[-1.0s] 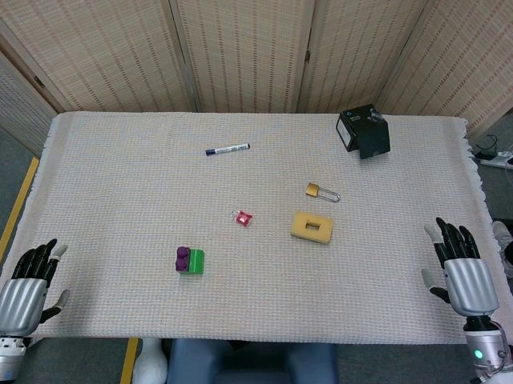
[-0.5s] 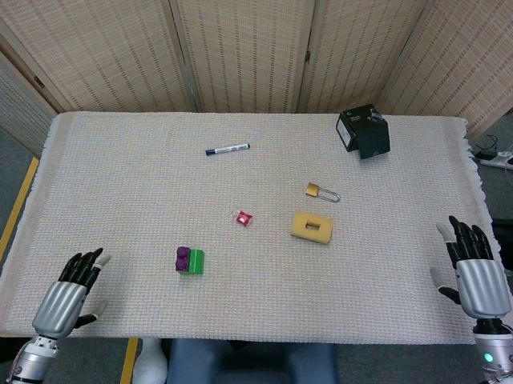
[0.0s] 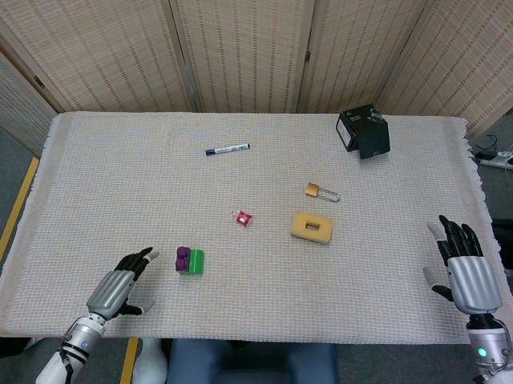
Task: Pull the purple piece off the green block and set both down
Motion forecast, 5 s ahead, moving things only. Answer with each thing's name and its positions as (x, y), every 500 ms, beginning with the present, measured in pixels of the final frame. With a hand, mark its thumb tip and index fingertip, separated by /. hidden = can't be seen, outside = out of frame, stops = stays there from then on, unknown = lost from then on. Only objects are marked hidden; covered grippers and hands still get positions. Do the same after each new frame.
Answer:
purple toy brick: (183, 258) (183, 258) (183, 258) (183, 256) (182, 256) (180, 256) (176, 252) (185, 258) (198, 257) (210, 259) (216, 260)
green toy block: (192, 262) (192, 262) (192, 262) (192, 260) (192, 259) (191, 259) (186, 252) (197, 258) (212, 257) (225, 259) (230, 260)
left robot hand: (153, 302)/(158, 252) (175, 284)/(179, 239) (183, 277)/(184, 240) (186, 272)/(187, 241) (185, 272)/(186, 243) (183, 271)/(183, 242) (179, 267)/(178, 237) (190, 273)/(189, 244) (204, 272)/(204, 243) (216, 275)/(217, 244) (222, 276)/(223, 244)
right robot hand: (425, 267)/(428, 223) (420, 270)/(422, 225) (418, 270)/(420, 226) (419, 271)/(421, 227) (420, 271)/(422, 227) (419, 272)/(420, 228) (413, 273)/(412, 229) (357, 276)/(348, 232) (291, 280)/(279, 237) (256, 274)/(244, 231) (242, 275)/(230, 231)

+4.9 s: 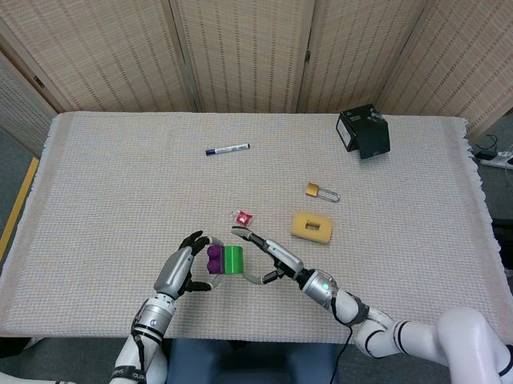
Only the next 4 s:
purple toy brick: (216, 259) (220, 261) (217, 259) (216, 255) (209, 250) (188, 250) (191, 254) (196, 256) (197, 257)
green toy block: (229, 260) (231, 262) (229, 258) (235, 256) (253, 251) (280, 258) (301, 270) (299, 265) (297, 263)
left robot hand: (221, 275)/(222, 244) (225, 278)/(226, 246) (224, 274)/(223, 243) (222, 271)/(222, 240) (214, 266)/(214, 235) (191, 264)/(192, 236) (194, 268)/(195, 241) (192, 267)/(193, 229) (110, 275)/(108, 233)
right robot hand: (244, 274)/(232, 230) (235, 278)/(224, 234) (233, 273)/(225, 242) (240, 271)/(231, 241) (260, 266)/(250, 235) (288, 271)/(275, 242) (312, 279)/(297, 253) (327, 277)/(307, 240) (392, 267)/(384, 224)

